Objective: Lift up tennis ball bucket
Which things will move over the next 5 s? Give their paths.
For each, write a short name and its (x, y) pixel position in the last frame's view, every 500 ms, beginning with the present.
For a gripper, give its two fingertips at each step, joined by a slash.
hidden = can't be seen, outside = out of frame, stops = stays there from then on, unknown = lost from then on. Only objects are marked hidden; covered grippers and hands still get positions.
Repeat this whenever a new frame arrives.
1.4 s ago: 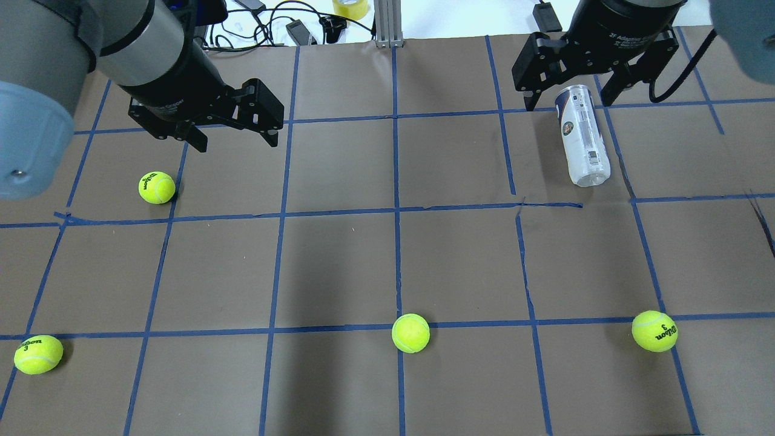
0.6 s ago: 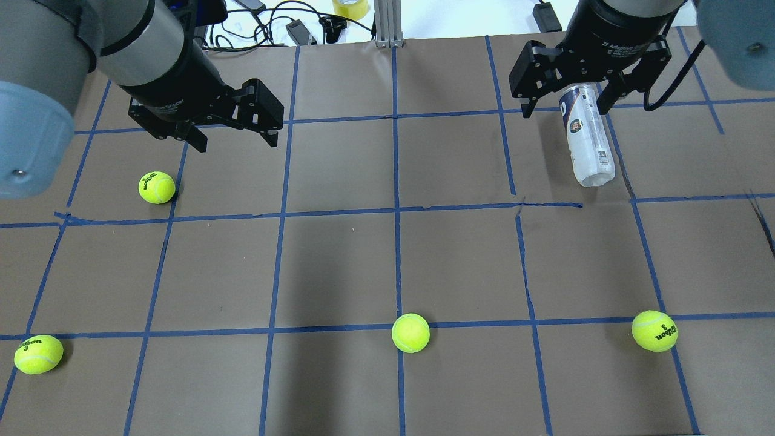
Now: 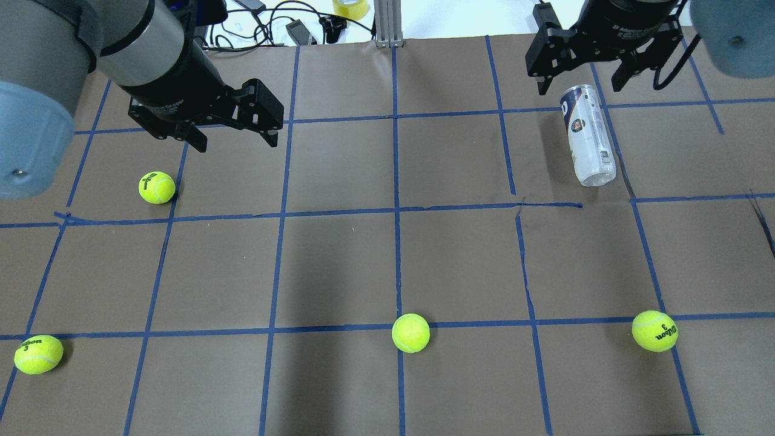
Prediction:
white tennis ball can: (589, 136) (589, 136) (589, 136) (589, 136) (589, 136) (591, 137) (590, 138) (585, 137) (546, 116) (490, 121) (444, 137)
robot's right gripper: (541, 90)/(609, 87) (575, 77)/(639, 79) (567, 76)/(622, 78) (568, 82)/(616, 84) (574, 93)/(618, 93) (566, 101)/(607, 103) (562, 108)/(600, 111) (557, 102)/(588, 104) (507, 87)/(534, 80) (421, 114)/(439, 94) (375, 153)/(381, 127)

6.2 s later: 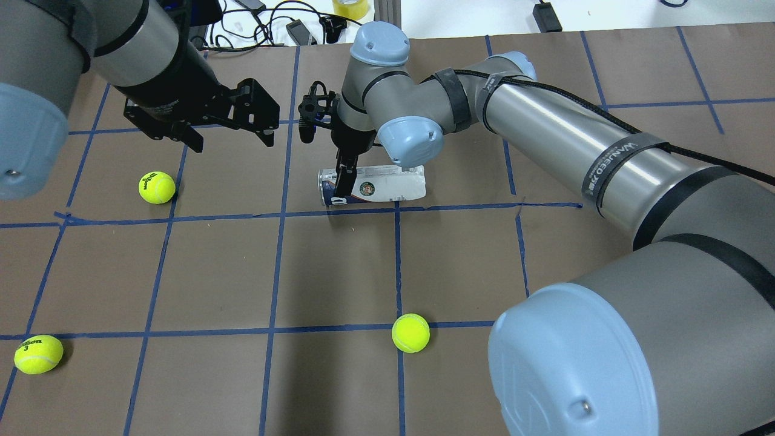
white tennis ball can: (372, 185) (372, 185) (372, 185) (372, 185) (373, 185) (376, 183) (364, 164) (345, 137) (329, 116) (328, 126) (329, 129)
robot's left gripper: (203, 146)/(267, 139) (199, 146)/(255, 136) (242, 162)/(284, 154) (286, 181)/(318, 168) (324, 186)/(348, 166) (339, 175)/(349, 166) (354, 131)/(355, 129) (341, 95)/(344, 93) (339, 96)/(343, 96) (339, 112)/(341, 113) (336, 116)/(346, 118)
robot's right gripper: (340, 193)/(342, 159) (377, 157)/(384, 122) (457, 120)/(480, 91) (518, 113)/(569, 93) (524, 88)/(589, 82) (526, 71)/(592, 72) stops

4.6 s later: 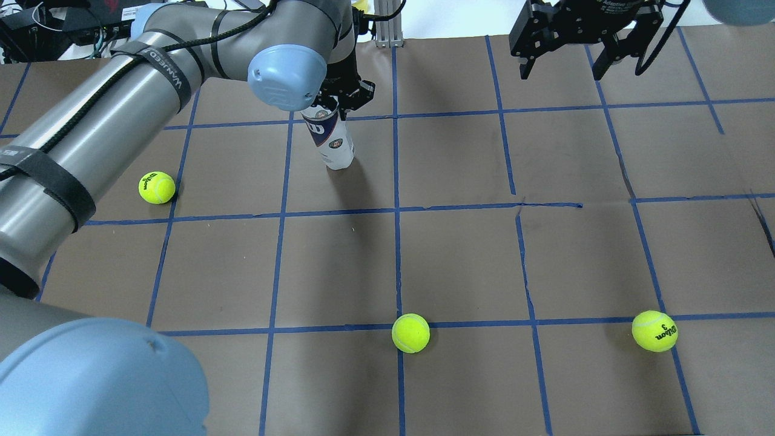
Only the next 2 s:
robot's left gripper: (338, 114)/(341, 115) (335, 115)/(350, 117) (305, 97)/(356, 101) (264, 129)/(325, 135) (227, 147)/(289, 150)

